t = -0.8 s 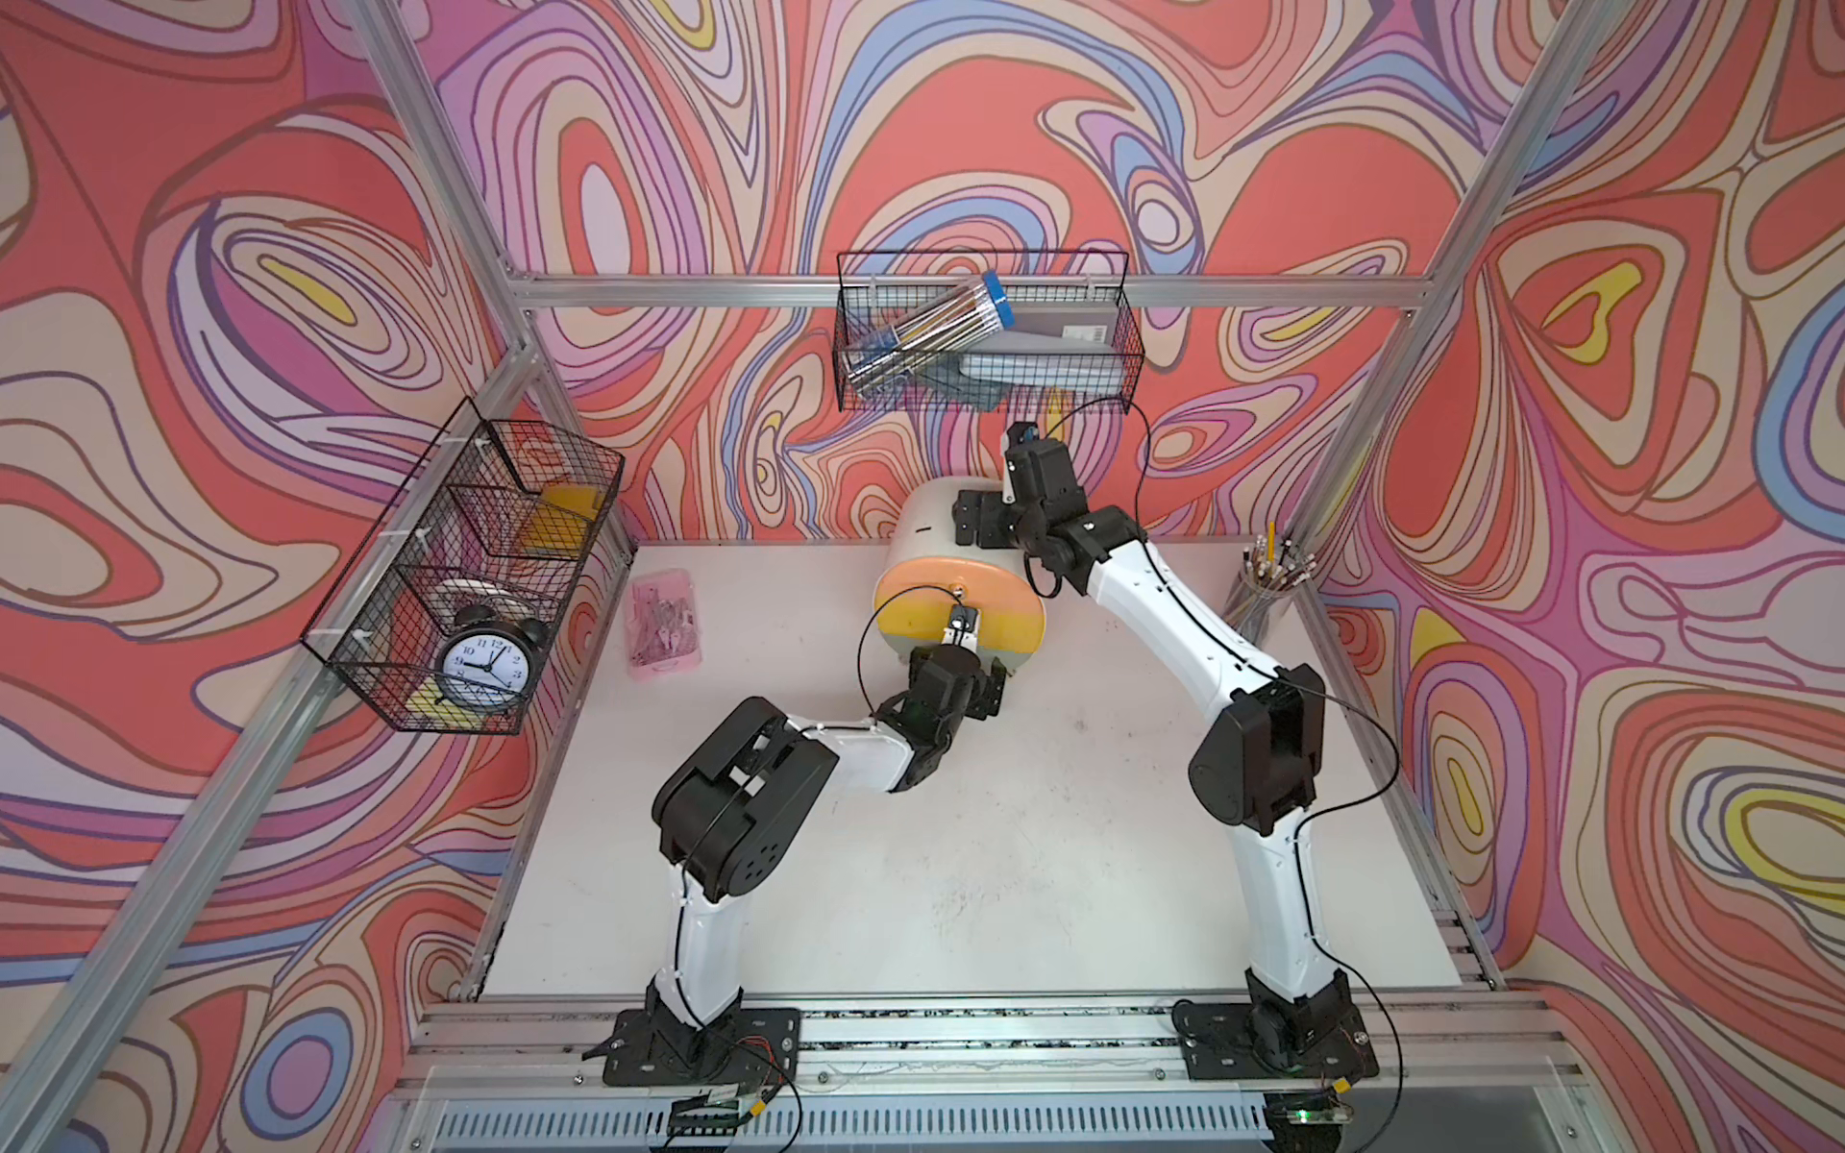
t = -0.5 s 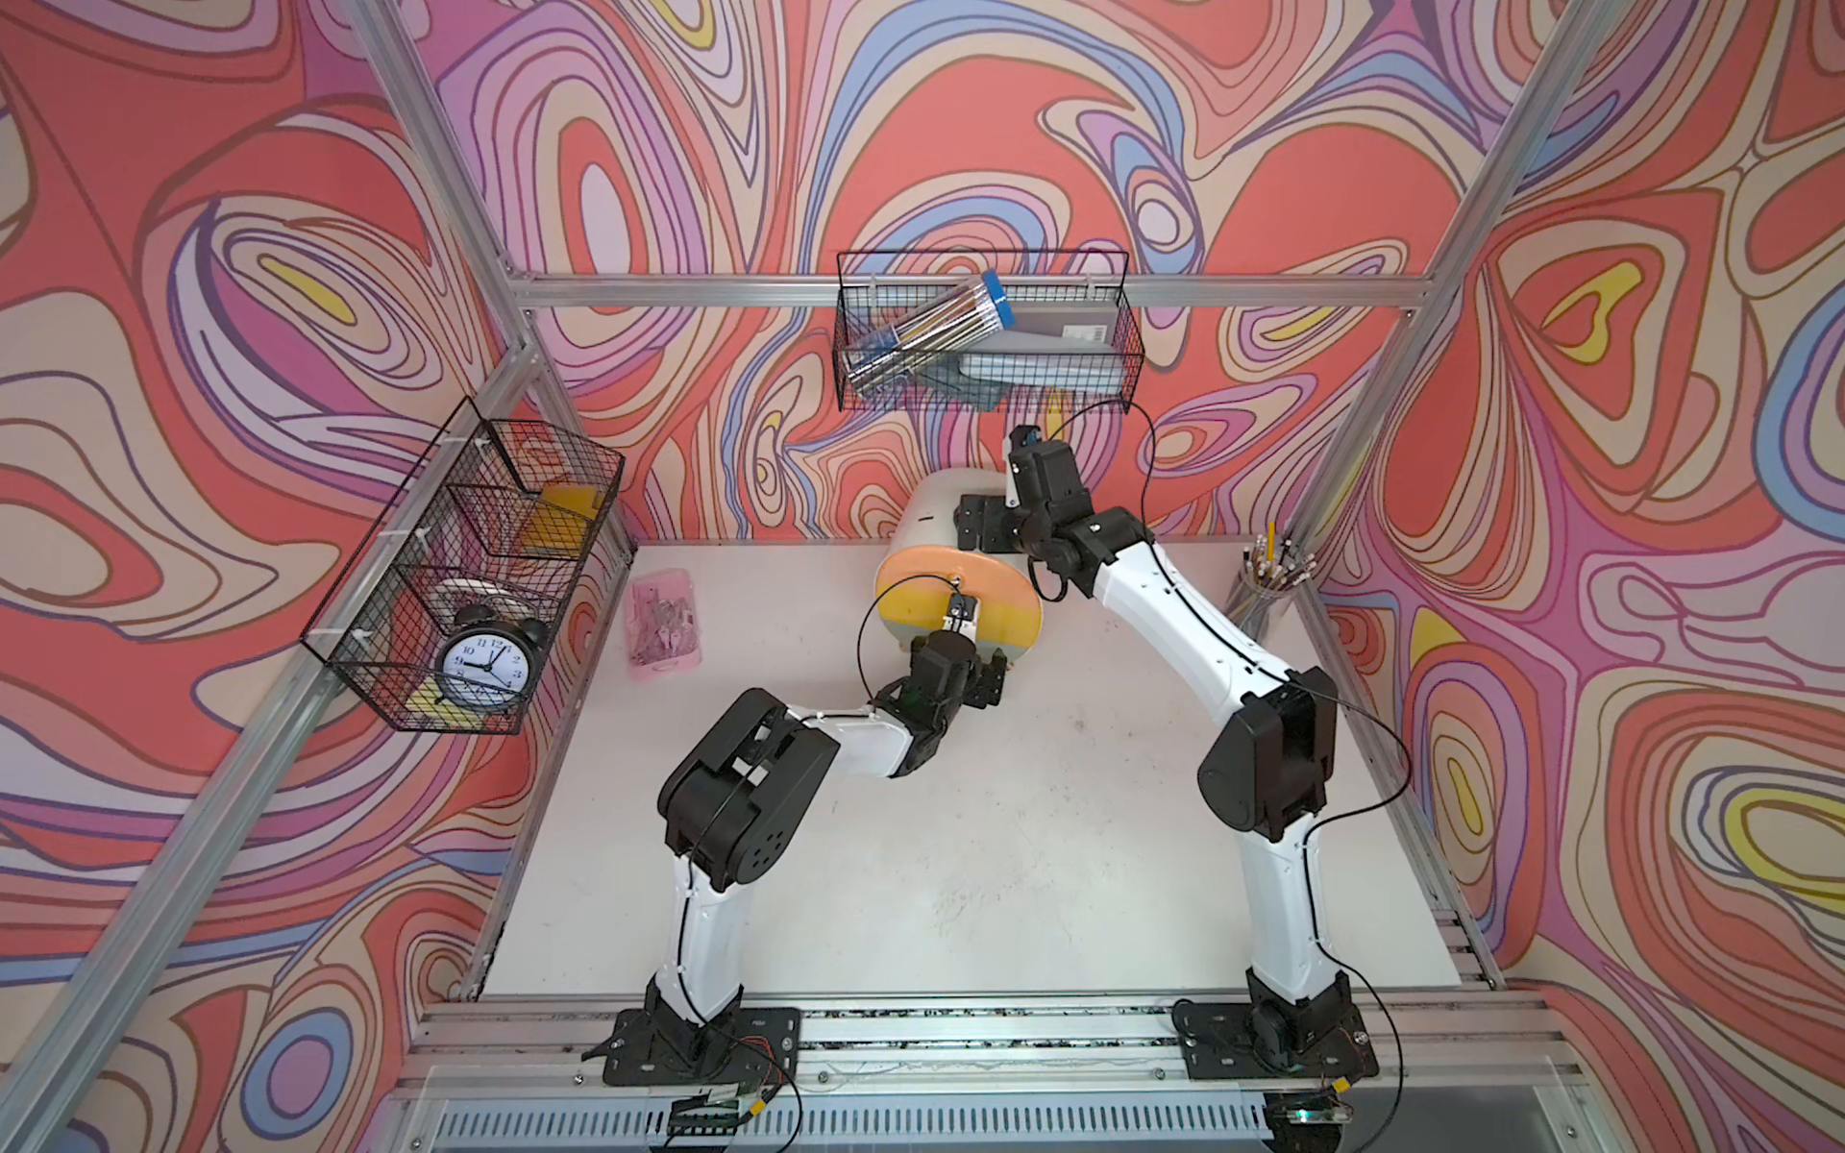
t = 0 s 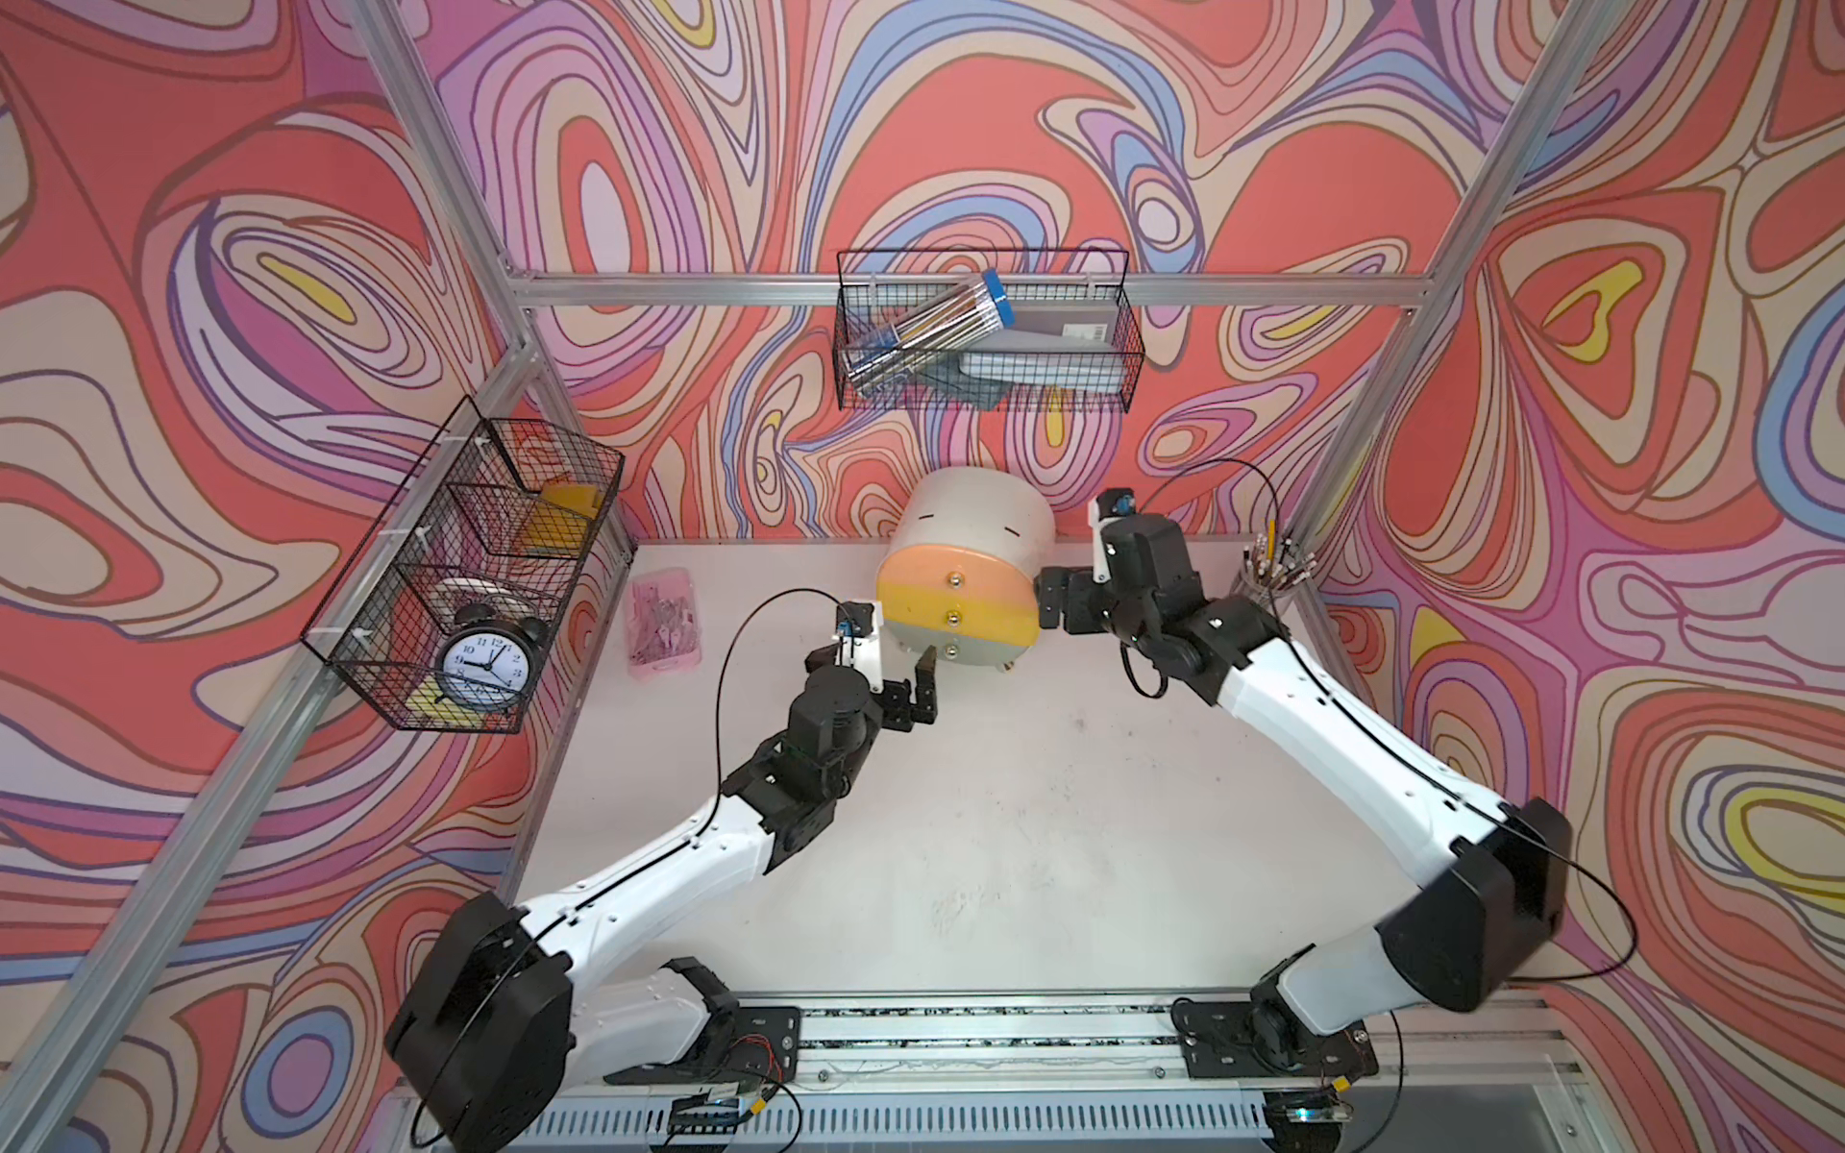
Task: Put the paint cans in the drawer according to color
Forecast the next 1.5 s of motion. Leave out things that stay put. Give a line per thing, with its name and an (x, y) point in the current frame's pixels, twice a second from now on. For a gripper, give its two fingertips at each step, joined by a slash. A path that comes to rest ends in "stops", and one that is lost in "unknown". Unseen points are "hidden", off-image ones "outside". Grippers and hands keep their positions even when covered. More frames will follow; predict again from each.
robot's left gripper: (859, 640)/(934, 651) (767, 679)/(834, 692) (695, 684)/(770, 682) (696, 696)/(768, 690)
robot's right gripper: (1038, 583)/(1113, 580) (1153, 722)/(1229, 718) (1163, 698)/(1236, 701) (1170, 656)/(1238, 662)

